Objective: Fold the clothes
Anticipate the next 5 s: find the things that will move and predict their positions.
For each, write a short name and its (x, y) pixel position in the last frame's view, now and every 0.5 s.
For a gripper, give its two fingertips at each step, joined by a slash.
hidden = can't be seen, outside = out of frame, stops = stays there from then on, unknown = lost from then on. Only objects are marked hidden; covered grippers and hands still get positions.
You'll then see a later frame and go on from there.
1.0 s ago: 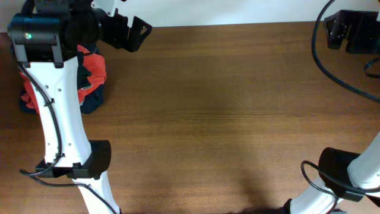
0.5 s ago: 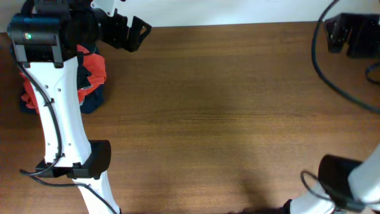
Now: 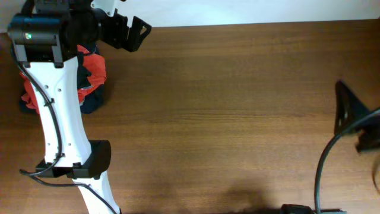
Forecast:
robot's left gripper: (119, 14)/(150, 29) (119, 14)/(150, 29) (119, 14)/(150, 29) (119, 14)/(150, 29) (119, 14)/(150, 29) (119, 24)/(150, 37) (132, 5)/(162, 22) (136, 34)/(165, 51) (136, 91)/(163, 109) (125, 125)/(155, 140) (114, 130)/(146, 141)
robot's right gripper: (337, 76)/outside (286, 102)/(327, 95) (269, 125)/(303, 119) (265, 130)/(296, 126) stops

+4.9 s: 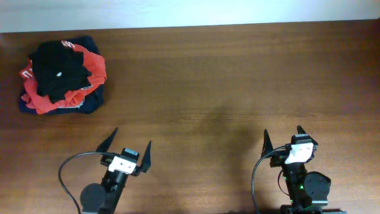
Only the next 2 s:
robot's left gripper: (117, 129)/(148, 141) (110, 132)/(142, 141) stops

